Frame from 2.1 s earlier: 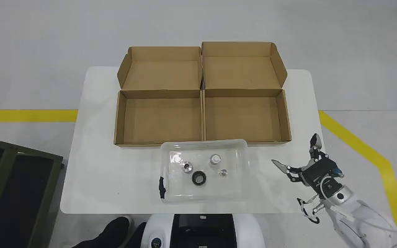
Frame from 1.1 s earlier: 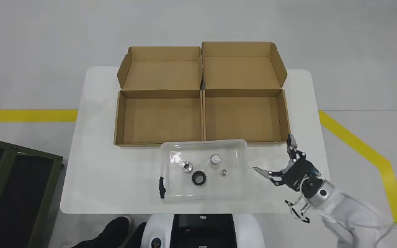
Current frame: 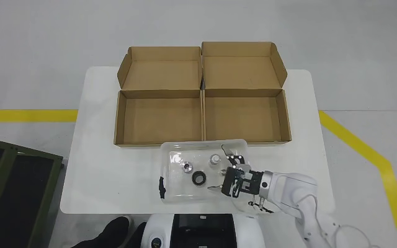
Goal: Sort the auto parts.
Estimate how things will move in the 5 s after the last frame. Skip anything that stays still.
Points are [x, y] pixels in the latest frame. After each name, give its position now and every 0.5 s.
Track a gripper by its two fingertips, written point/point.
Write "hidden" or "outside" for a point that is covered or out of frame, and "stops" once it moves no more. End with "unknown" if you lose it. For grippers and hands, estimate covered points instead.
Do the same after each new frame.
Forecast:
small white bottle: [215, 161] [215, 161] [215, 160] [214, 160] [212, 152] [213, 131] [240, 97] [260, 85] [248, 103] [236, 127] [230, 116]
robot's right gripper: [209, 189]/[221, 146] [208, 181]/[216, 149] [208, 166]/[213, 150] [208, 164]/[212, 150] [197, 165]/[203, 149] [201, 141]/[210, 124] [237, 97]/[249, 82] [265, 81]/[279, 67] [235, 106]/[250, 91] [229, 128]/[239, 117] [221, 118]/[230, 107]

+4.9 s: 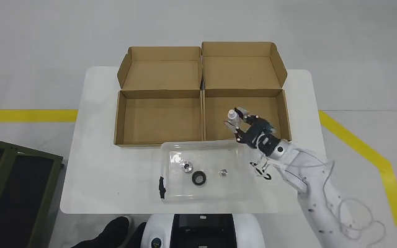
small white bottle: [233, 118] [216, 108] [213, 108] [215, 110] [218, 113] [221, 117] stops
robot's right gripper: [224, 120]/[234, 109] [209, 111]/[218, 101] [206, 110]/[214, 101] [206, 111]/[214, 102] [206, 116]/[225, 96] [207, 127]/[231, 90] [204, 176]/[213, 128] [212, 190]/[214, 145] [221, 192]/[220, 151] [225, 186]/[222, 156] [225, 180]/[222, 162]

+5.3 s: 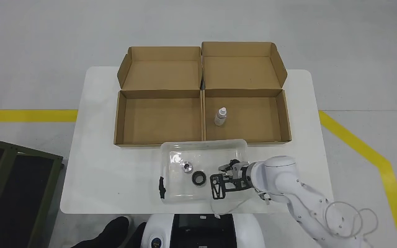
small metal part with yellowish cap: [223, 173] [220, 167] [212, 149] [211, 127] [220, 107] [226, 100] [210, 125] [222, 134] [234, 129] [239, 120] hidden
robot's right gripper: [224, 175]/[223, 168] [219, 172]/[219, 165] [209, 150]/[211, 143] [210, 130]/[216, 121] [218, 113]/[226, 102] [228, 102]/[238, 90] [204, 132]/[209, 122] [220, 142]/[223, 135] [237, 129]/[240, 122] [236, 122]/[238, 116] [235, 121]/[236, 115]

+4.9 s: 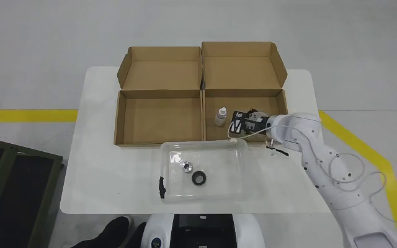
black hollow cylinder: [198, 178] [198, 178] [198, 178] [198, 178] [198, 178] [198, 178] [198, 178] [198, 178] [197, 178] [197, 177] [196, 170]
robot's right gripper: [235, 121]/[237, 115] [234, 122]/[235, 116] [232, 124]/[235, 110] [233, 125]/[239, 104] [217, 161]/[228, 116] [204, 195]/[208, 146] [203, 193]/[207, 150] [199, 194]/[201, 153] [196, 196]/[197, 160] [194, 186]/[194, 168] [192, 180]/[194, 160]

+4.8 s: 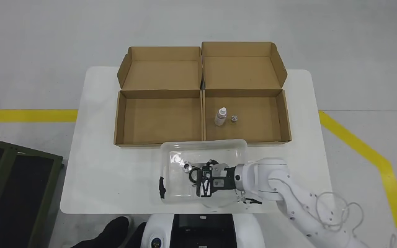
black hollow cylinder: [196, 175] [197, 162] [198, 146] [211, 125] [235, 103] [235, 99] [201, 125] [185, 133] [169, 128] [160, 124] [162, 125]
robot's right gripper: [193, 184]/[194, 165] [192, 171]/[195, 149] [191, 156]/[200, 132] [204, 135]/[216, 109] [230, 112]/[248, 83] [234, 106]/[253, 77] [192, 136]/[204, 112] [177, 144]/[186, 123] [162, 134]/[170, 115] [152, 133]/[157, 116] [153, 133]/[157, 117]

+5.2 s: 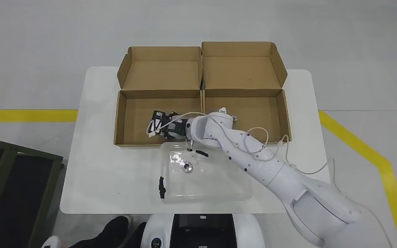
silver metal sleeve: [187, 167] [187, 167] [187, 167] [187, 167] [187, 167] [187, 167] [187, 167] [186, 166] [187, 158] [192, 139] [196, 121]
robot's right gripper: [155, 132]/[160, 116] [159, 134]/[164, 115] [151, 138]/[162, 99] [154, 158]/[163, 112] [172, 195]/[173, 148] [182, 198]/[183, 155] [182, 186]/[184, 159] [181, 176]/[183, 159] [179, 167]/[181, 156] [173, 153]/[177, 139] [187, 126]/[194, 109]

